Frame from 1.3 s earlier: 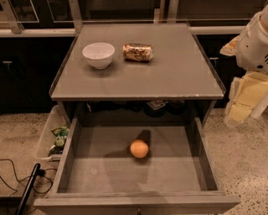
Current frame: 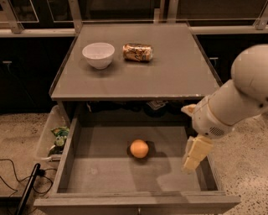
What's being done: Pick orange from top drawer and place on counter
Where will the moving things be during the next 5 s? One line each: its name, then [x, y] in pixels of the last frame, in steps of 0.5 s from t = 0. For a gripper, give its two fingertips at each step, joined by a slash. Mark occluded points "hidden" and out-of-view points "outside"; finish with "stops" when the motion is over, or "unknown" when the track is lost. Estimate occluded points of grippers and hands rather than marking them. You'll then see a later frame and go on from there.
orange: [139, 149] [139, 149] [139, 149] [139, 149] [139, 149] [139, 149] [139, 149] [139, 148] [139, 146] [139, 145] [140, 140]
robot gripper: [182, 110]/[186, 170] [177, 112]/[180, 171] [173, 114]/[174, 171] [165, 118]/[164, 171] [154, 121]/[150, 169] [150, 123]/[144, 170] [147, 126]/[140, 170] [142, 134]/[137, 161] [141, 136]/[137, 156] [141, 135]/[137, 156] [142, 130]/[138, 152]

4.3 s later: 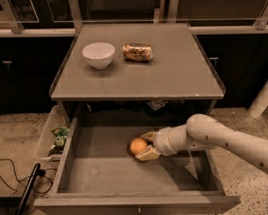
orange: [139, 147] [140, 142] [143, 131] [148, 116] [153, 107] [162, 94] [179, 68] [180, 51] [180, 45] [179, 46] [177, 52]
robot gripper: [141, 137]/[136, 157] [142, 132]/[137, 153] [145, 119]/[141, 143] [150, 103]/[146, 130] [154, 93]/[150, 121] [164, 80]/[158, 107] [182, 55]/[176, 82] [183, 39]/[177, 64] [183, 34]/[177, 57] [183, 36]/[176, 57] [180, 42]/[174, 63]

